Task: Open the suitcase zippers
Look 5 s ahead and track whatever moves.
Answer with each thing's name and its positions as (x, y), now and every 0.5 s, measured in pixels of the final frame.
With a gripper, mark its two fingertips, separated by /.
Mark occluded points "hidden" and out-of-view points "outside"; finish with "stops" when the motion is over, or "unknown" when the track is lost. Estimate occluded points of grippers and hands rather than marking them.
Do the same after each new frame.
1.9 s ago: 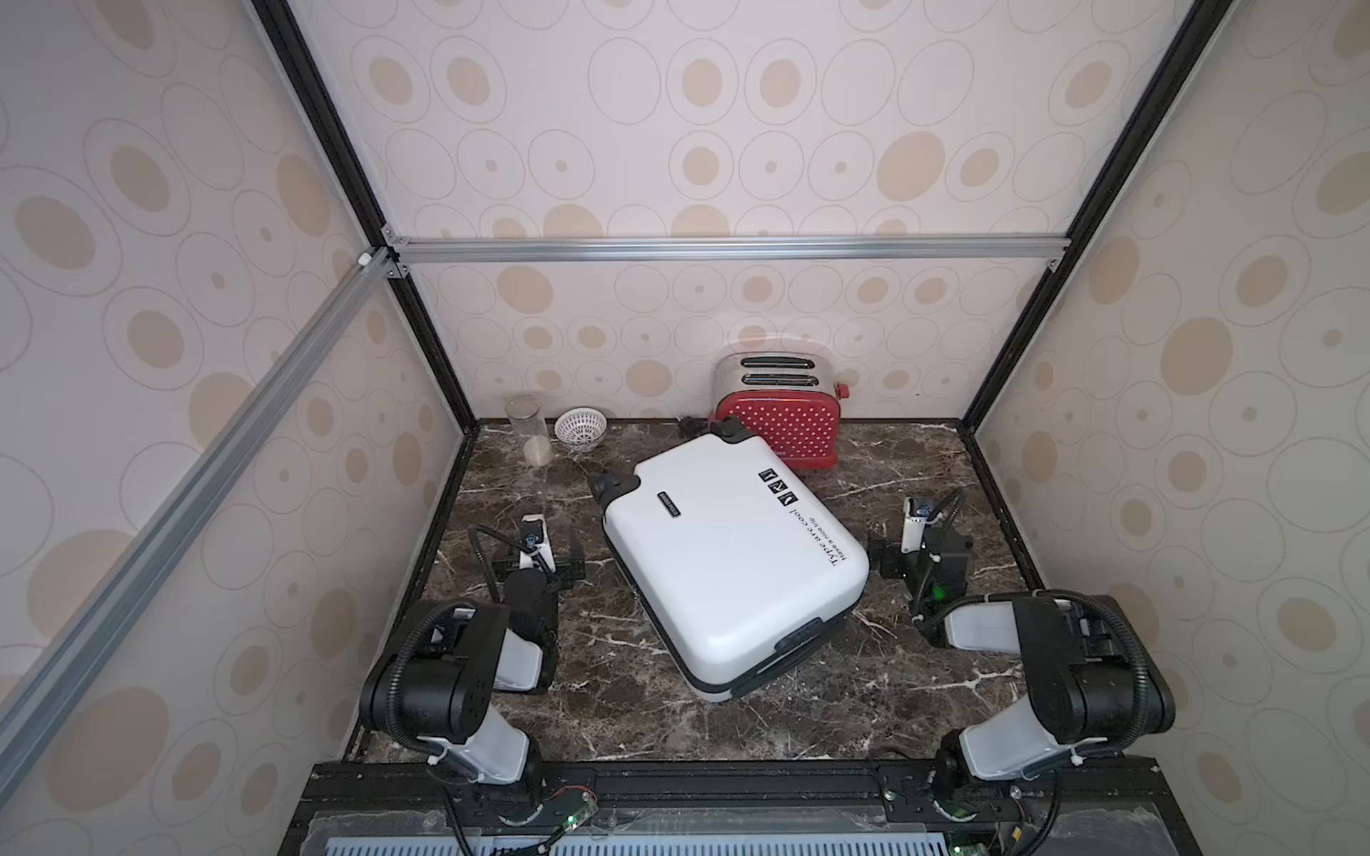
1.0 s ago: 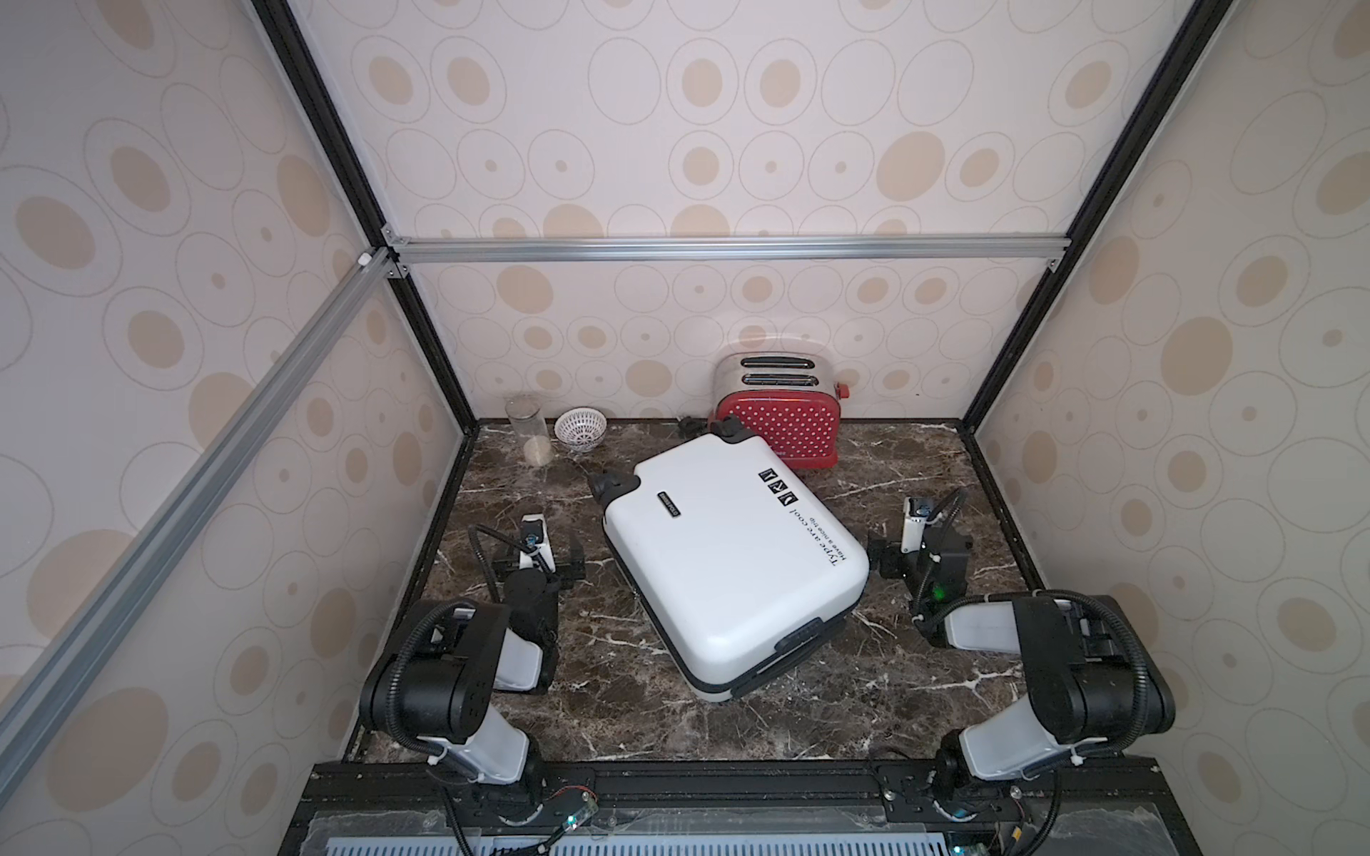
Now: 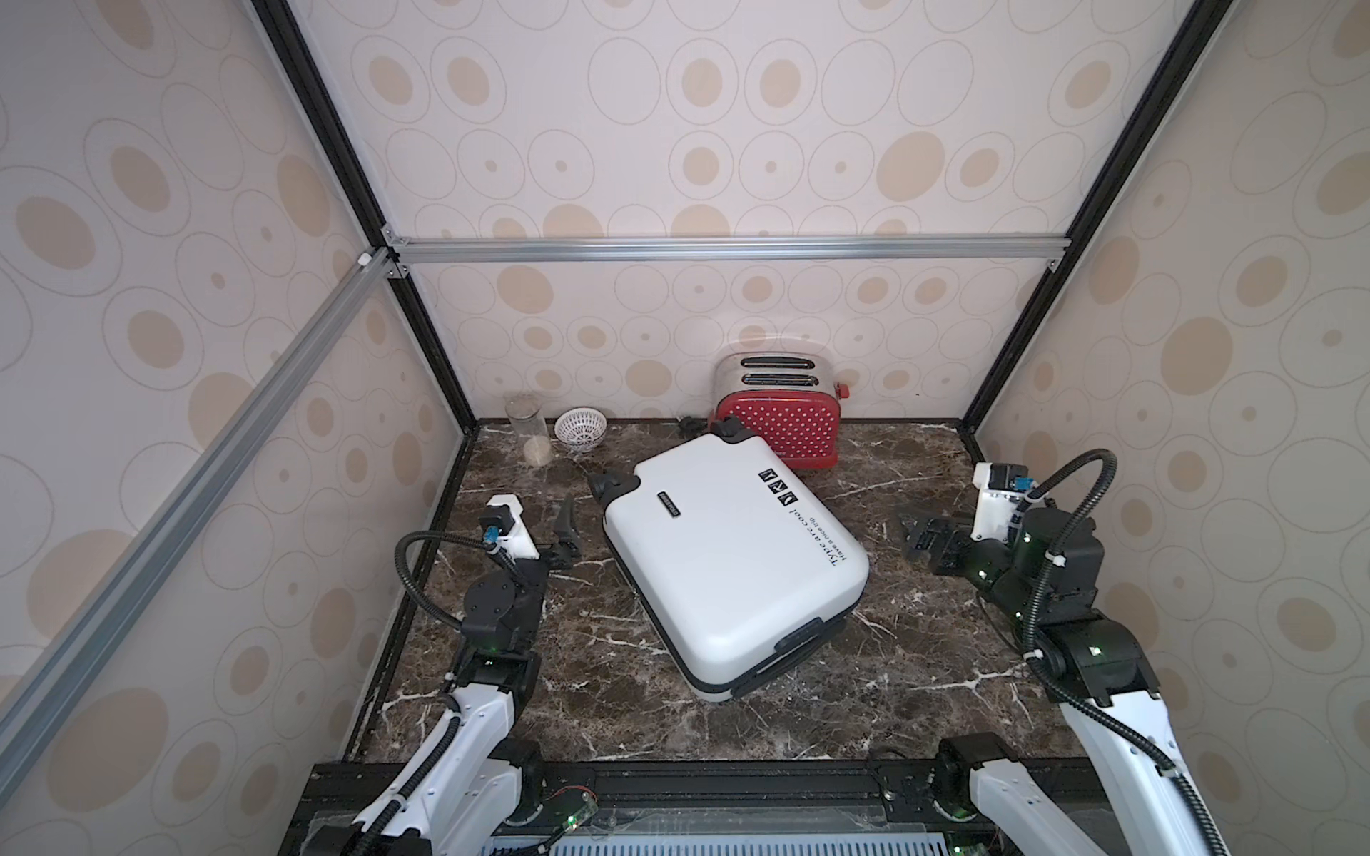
white hard-shell suitcase: (730, 563) (730, 563) (730, 563) (723, 540) (717, 529) (715, 529) (713, 527) (729, 519) (752, 507) stops
left gripper: (565, 501)/(569, 531) (610, 516)/(606, 546) (627, 520)/(619, 559) (645, 531)/(634, 572) (641, 519)/(635, 561) (601, 449)/(609, 490) (602, 440)/(605, 475) (620, 470)/(616, 501) (654, 509)/(644, 540) (672, 484)/(654, 520) (706, 500)/(675, 532)
right gripper: (901, 520)/(905, 546) (841, 597)/(850, 623) (779, 633)/(794, 653) (791, 559)/(808, 589) (800, 523)/(815, 550) (777, 590)/(792, 614) (761, 591)/(780, 621) (788, 545)/(806, 576) (819, 494)/(832, 524) (816, 532)/(837, 570) (791, 626)/(802, 646)

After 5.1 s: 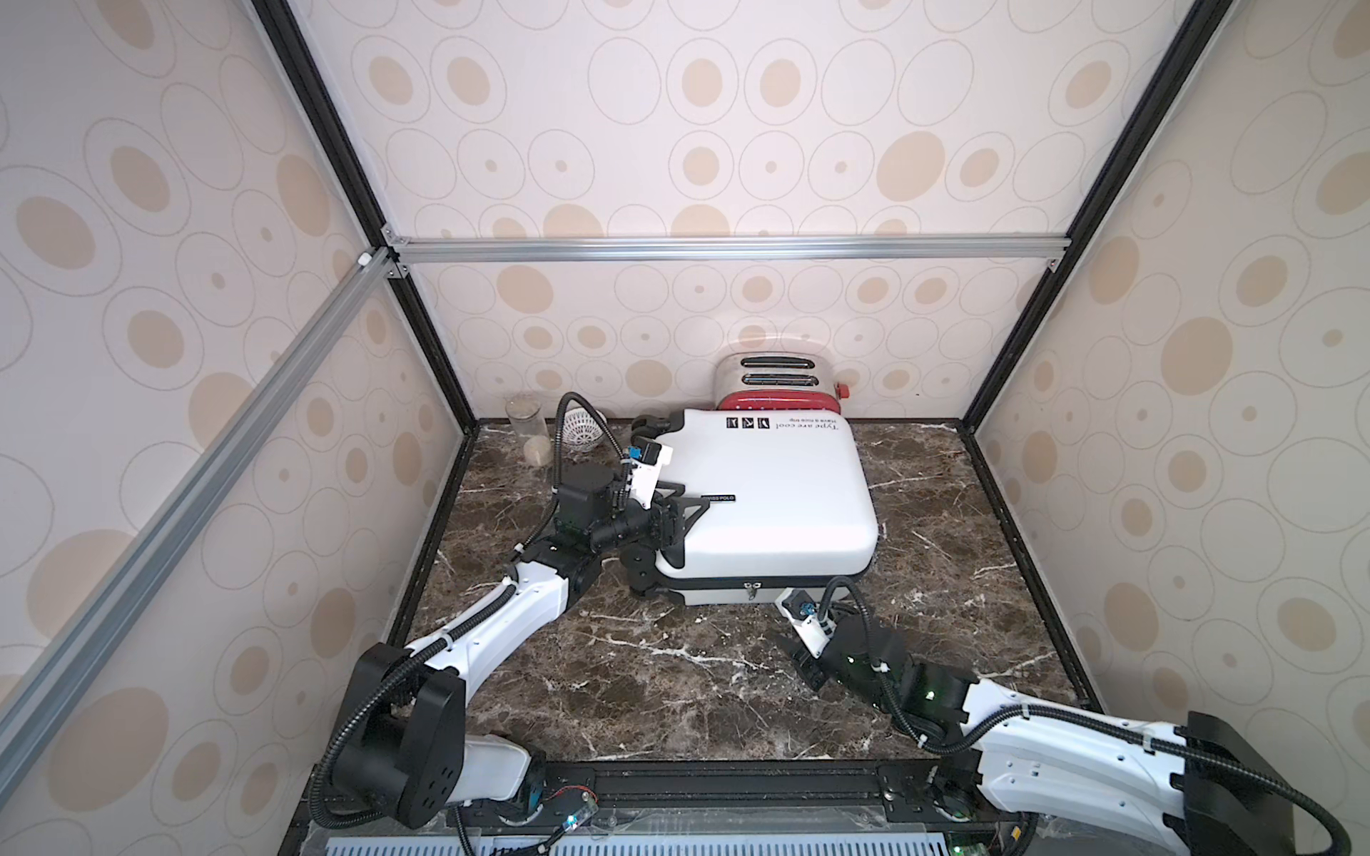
white hard-shell suitcase: (756, 505) (756, 505) (756, 505) (756, 505) (756, 505) (756, 505) (756, 505) (756, 505) (758, 505) (776, 507) (790, 503)
left gripper: (711, 503)/(679, 535) (711, 503)/(679, 535) (711, 503)/(679, 536) (711, 503)/(679, 537) (711, 505)/(679, 537) (710, 505)/(679, 537) (709, 505)/(679, 537) (708, 505)/(678, 537) (706, 505)/(677, 537) (701, 505)/(674, 539) (684, 537)/(664, 569)
right gripper: (788, 640)/(796, 657) (763, 606)/(770, 621) (753, 596)/(759, 608) (751, 593)/(758, 601) (754, 594)/(760, 600) (755, 593)/(761, 599) (750, 591)/(756, 595) (755, 589)/(762, 593) (762, 586)/(768, 591) (807, 582)/(814, 588) (813, 582)/(820, 588)

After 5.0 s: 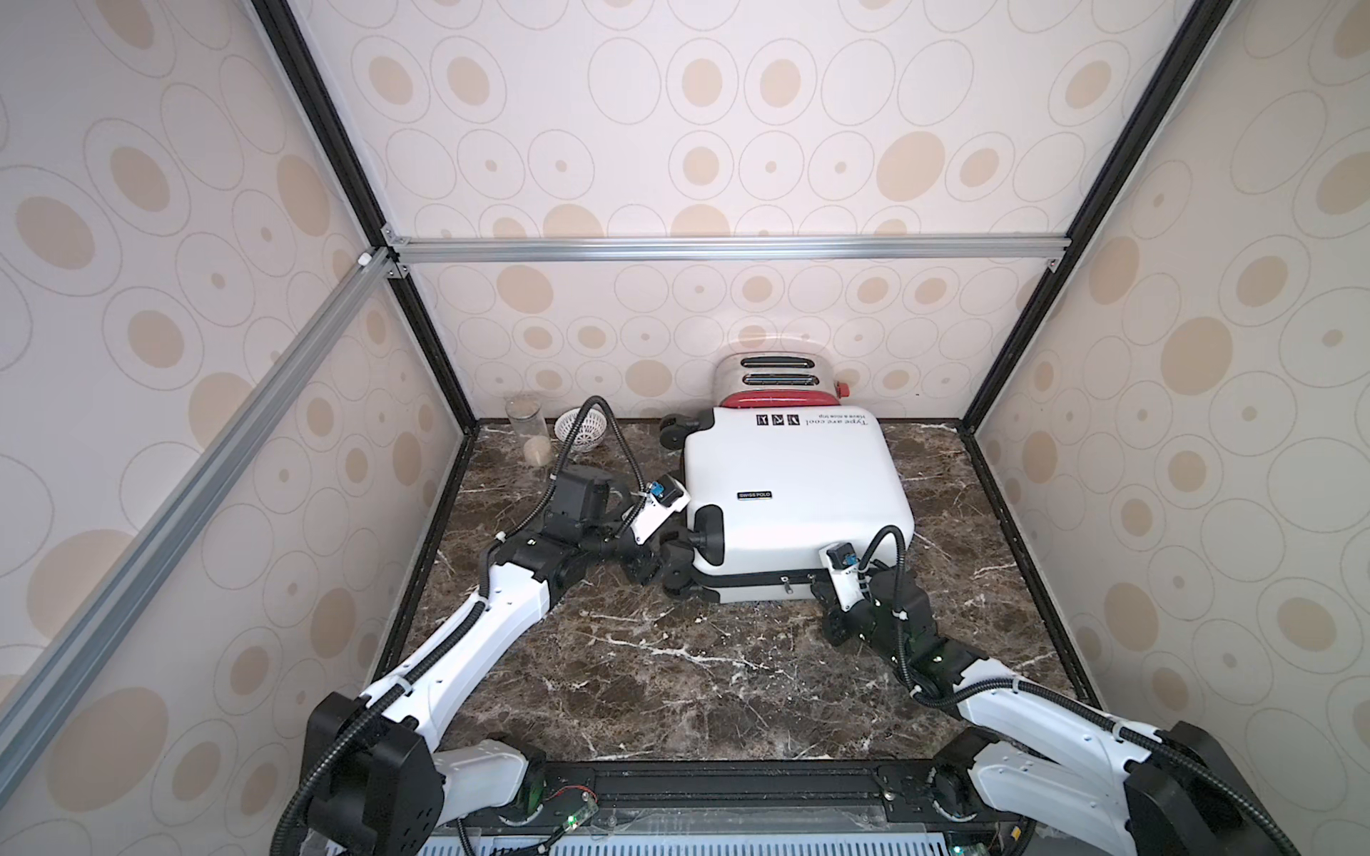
white hard-shell suitcase: (790, 503) (788, 503) (788, 503) (762, 506) (749, 509) (745, 509) (740, 513) (740, 516) (673, 530) (676, 539) (683, 535)
left gripper: (683, 537)/(664, 569) (696, 537)/(674, 565) (699, 541)/(676, 565) (679, 547)/(658, 574) (667, 555)/(646, 582) (666, 555)/(644, 584) (661, 559)/(639, 589) (653, 549)/(634, 579) (651, 508)/(628, 542) (713, 475)/(691, 507) (713, 471)/(693, 503)
right gripper: (814, 582)/(820, 588) (809, 582)/(816, 588) (809, 582)/(816, 588) (833, 572)/(838, 578) (837, 569)/(842, 576) (866, 545)/(870, 552) (865, 524)/(869, 532) (863, 538)/(867, 546) (789, 581)/(793, 588) (791, 590)/(796, 597) (805, 582)/(809, 589)

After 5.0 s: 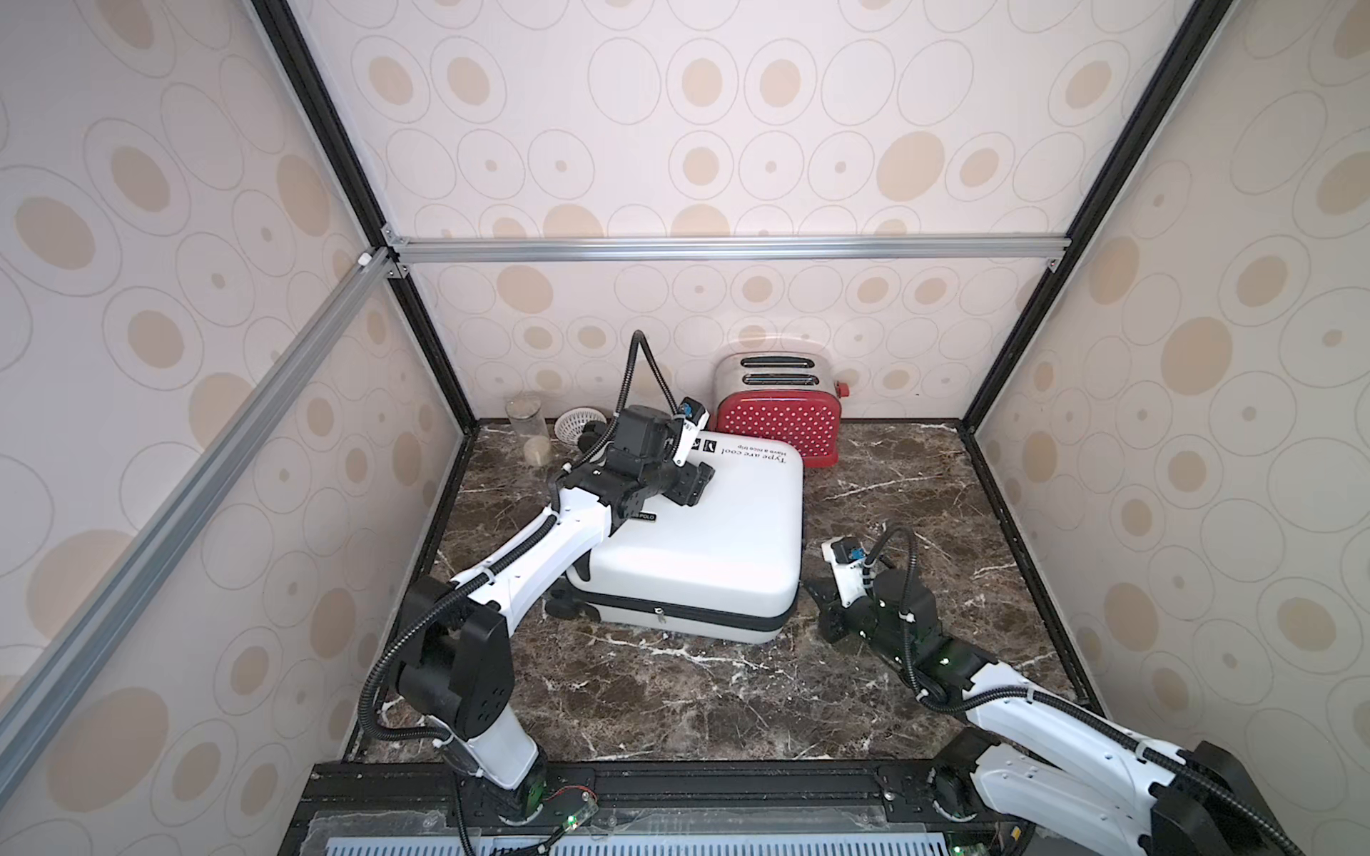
white hard-shell suitcase: (683, 535) (683, 531) (634, 544) (636, 544) (638, 561) (636, 563) (627, 563) (623, 563) (623, 561) (626, 558) (632, 550)
left gripper: (713, 471)/(693, 503) (709, 475)/(689, 509) (751, 477)/(730, 507) (790, 475)/(768, 499) (781, 486)/(760, 509) (771, 490)/(751, 514) (764, 488)/(742, 512) (639, 464)/(628, 494) (567, 461)/(563, 495) (574, 457)/(567, 491) (586, 451)/(578, 485)
right gripper: (805, 582)/(809, 588) (803, 569)/(807, 576) (747, 601)/(751, 608) (751, 606)/(756, 612) (764, 580)/(768, 586) (771, 531)/(775, 537) (758, 508)/(762, 514) (756, 501)/(760, 508) (756, 499)/(760, 505) (754, 489)/(758, 495) (750, 470)/(754, 476)

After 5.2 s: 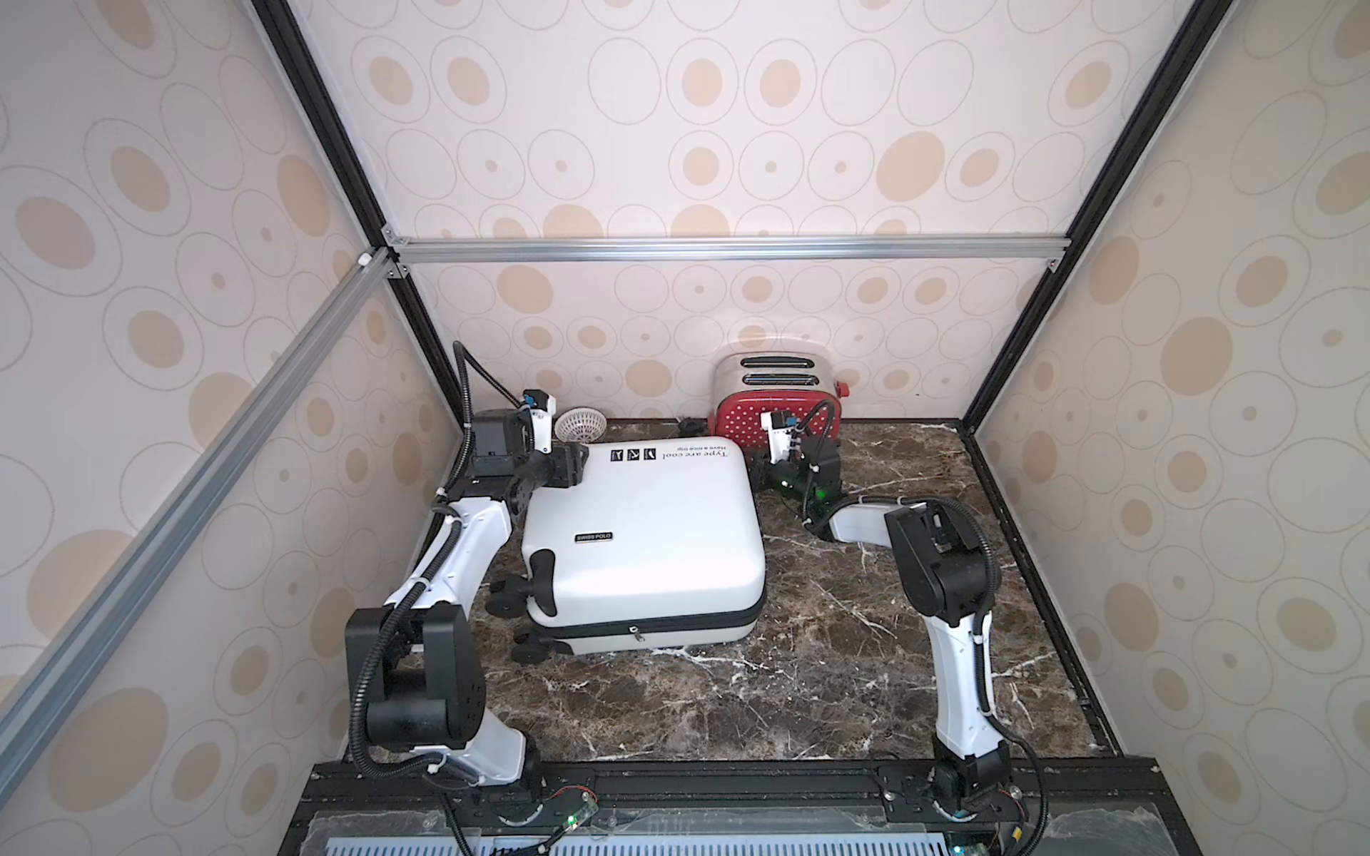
white hard-shell suitcase: (636, 546) (720, 538) (737, 536) (749, 535) (749, 535) (751, 522) (752, 514) stops
left gripper: (589, 449)/(580, 484) (663, 447)/(650, 482) (663, 499)/(648, 533) (657, 554)/(640, 588) (667, 573)/(649, 607) (675, 567)/(655, 602) (683, 562)/(660, 596) stops
right gripper: (747, 460)/(751, 467) (821, 452)/(826, 458) (813, 496)/(806, 513) (798, 544)/(779, 571) (790, 604)/(789, 625) (786, 608)/(790, 621) (775, 608)/(779, 616) (761, 606)/(766, 613) (763, 598)/(767, 604) (750, 598)/(754, 604) (706, 608)/(710, 614)

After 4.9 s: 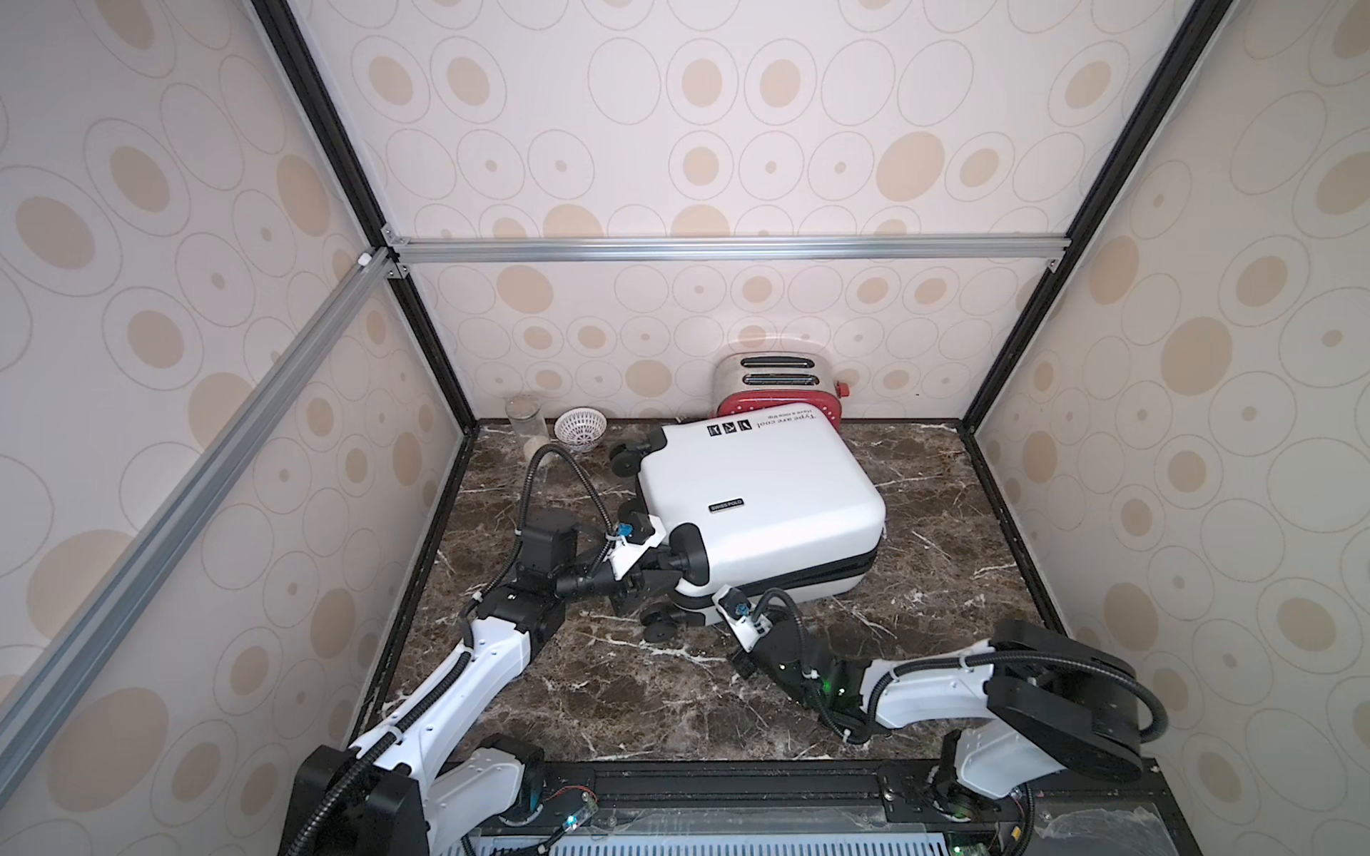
left gripper: (687, 561)/(664, 595) (681, 556)/(657, 591) (670, 550)/(647, 586) (650, 555)/(635, 593) (593, 557)/(592, 589) (582, 556)/(581, 588) (588, 556)/(587, 588) (607, 556)/(610, 583) (631, 555)/(638, 576) (644, 552)/(652, 572) (651, 548)/(658, 569)
right gripper: (715, 608)/(719, 614) (683, 608)/(684, 617) (704, 610)/(698, 623) (717, 577)/(711, 591) (638, 553)/(638, 577) (618, 545)/(627, 570) (616, 549)/(627, 571) (635, 531)/(647, 553) (659, 506)/(673, 531) (665, 495)/(680, 521) (660, 493)/(677, 519)

